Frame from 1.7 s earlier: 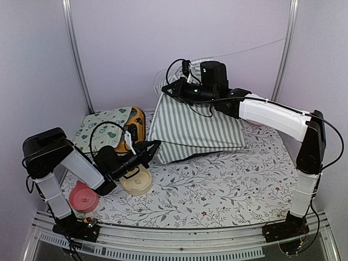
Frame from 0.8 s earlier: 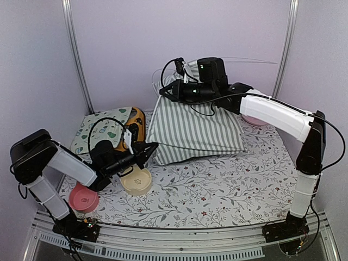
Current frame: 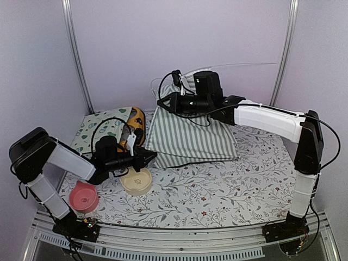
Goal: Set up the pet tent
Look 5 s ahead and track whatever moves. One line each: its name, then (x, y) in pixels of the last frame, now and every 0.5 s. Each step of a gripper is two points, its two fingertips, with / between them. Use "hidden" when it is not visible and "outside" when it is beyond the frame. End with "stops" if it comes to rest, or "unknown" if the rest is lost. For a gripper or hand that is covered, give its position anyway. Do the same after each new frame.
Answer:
striped pet tent with white poles: (190, 123) (192, 126) (195, 128) (196, 128) (198, 126) (201, 123) (200, 122) (202, 117) (202, 111) stops
robot's left gripper: (154, 151)/(156, 153) (147, 145)/(153, 148) (145, 135)/(149, 139) (149, 146)/(153, 149) (158, 149)/(159, 150) (163, 145)/(164, 145) (163, 147)/(163, 147) (163, 142)/(163, 143) (164, 134)/(164, 135) (161, 137)/(161, 137) (165, 139)/(166, 139)
robot's right gripper: (157, 107)/(157, 107) (164, 109)/(164, 109) (170, 115)/(170, 115) (170, 115)/(170, 115) (170, 114)/(170, 114) (171, 111)/(171, 111) (164, 116)/(164, 116) (165, 112)/(165, 112) (165, 105)/(165, 105) (165, 104)/(165, 104) (163, 107)/(170, 109)

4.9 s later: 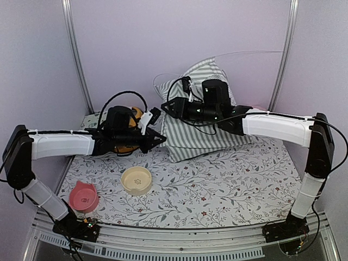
striped pet tent with white poles: (202, 114) (203, 112) (204, 110) (205, 107) (206, 107) (206, 107) (206, 107) (206, 107) (206, 107) (207, 104) (207, 104)
robot's left gripper: (165, 139)/(165, 139) (168, 136)/(169, 136) (167, 135)/(167, 135) (169, 132)/(169, 132) (167, 132)/(167, 132) stops
robot's right gripper: (162, 107)/(169, 109) (168, 99)/(175, 103) (172, 105)/(179, 109) (173, 94)/(180, 99) (173, 102)/(179, 106) (192, 91)/(196, 94) (171, 72)/(179, 76) (172, 79)/(180, 83) (173, 82)/(173, 82) (172, 86)/(172, 86) (170, 85)/(170, 85)

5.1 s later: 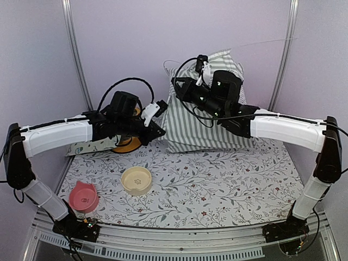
striped pet tent with white poles: (207, 105) (204, 107) (196, 113) (198, 113) (203, 121) (202, 121) (200, 121) (199, 122) (196, 123) (193, 119) (194, 114)
robot's left gripper: (165, 131)/(165, 132) (159, 132)/(160, 133) (152, 139)/(152, 139) (153, 131)/(153, 131) (160, 136)/(160, 136) (162, 141)/(162, 141) (163, 143)/(164, 143) (167, 146)/(167, 146) (160, 139)/(167, 147) (155, 144)/(160, 151) (157, 137)/(163, 143)
robot's right gripper: (170, 87)/(170, 87) (164, 87)/(164, 87) (156, 92)/(156, 92) (142, 123)/(154, 120) (153, 128)/(166, 127) (164, 117)/(168, 117) (170, 112)/(181, 113) (163, 127)/(174, 128) (170, 125)/(170, 125) (165, 116)/(165, 116) (164, 108)/(164, 108)

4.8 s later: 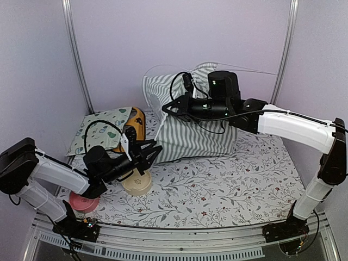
striped pet tent with white poles: (194, 114) (195, 114) (195, 113) (194, 114) (194, 117) (193, 118) (193, 119) (194, 122) stops
robot's left gripper: (157, 141)/(162, 147) (160, 137)/(161, 138) (160, 139)/(160, 139) (158, 139)/(159, 139) (158, 140)/(158, 141) (156, 140)/(156, 141) (156, 141)/(156, 141) (157, 141)/(159, 144) (156, 136)/(160, 141) (154, 149)/(158, 154) (159, 151)/(161, 153)
robot's right gripper: (164, 109)/(164, 109) (165, 107)/(165, 107) (165, 103)/(166, 103) (165, 105)/(165, 105) (162, 109)/(162, 109) (160, 111)/(160, 111) (158, 111)/(158, 111) (158, 116)/(159, 116) (161, 128)/(161, 128) stops

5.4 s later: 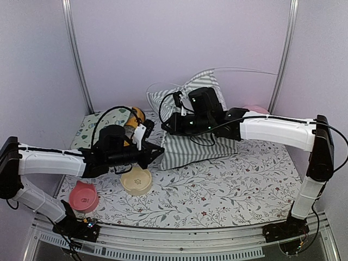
striped pet tent with white poles: (195, 121) (194, 122) (197, 122) (200, 122) (200, 121) (199, 120) (206, 116) (214, 112) (216, 111) (216, 111) (217, 107)
robot's left gripper: (162, 148)/(163, 149) (164, 141)/(165, 142) (165, 143)/(165, 144) (167, 145)/(167, 146) (163, 145)/(167, 149) (164, 148)/(164, 149) (164, 156)/(164, 156) (164, 154)/(164, 155) (172, 144)/(172, 144) (176, 142)/(176, 142) (176, 140)/(176, 140)
robot's right gripper: (162, 128)/(162, 128) (159, 134)/(159, 134) (159, 139)/(171, 139) (165, 133)/(173, 135) (167, 125)/(167, 125) (169, 119)/(170, 120) (194, 93)/(199, 97) (212, 85)/(218, 91) (212, 93)/(218, 97) (205, 109)/(217, 113) (184, 125)/(192, 127)

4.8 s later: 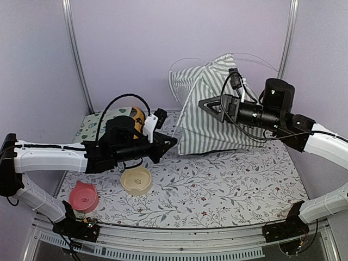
striped pet tent with white poles: (215, 108) (220, 107) (214, 102) (214, 94) stops
robot's left gripper: (176, 141)/(176, 141) (178, 139)/(178, 139) (176, 137)/(176, 138) (158, 142)/(166, 150) (165, 132)/(172, 138) (173, 131)/(179, 136) (177, 134)/(177, 134) (174, 135)/(174, 136) stops
robot's right gripper: (198, 106)/(206, 108) (174, 132)/(180, 135) (173, 124)/(173, 124) (171, 108)/(171, 108) (170, 106)/(170, 106) (171, 105)/(171, 105) (173, 104)/(173, 104) (176, 103)/(176, 103) (176, 106)/(176, 106) (176, 110)/(176, 110) (176, 110)/(176, 110)

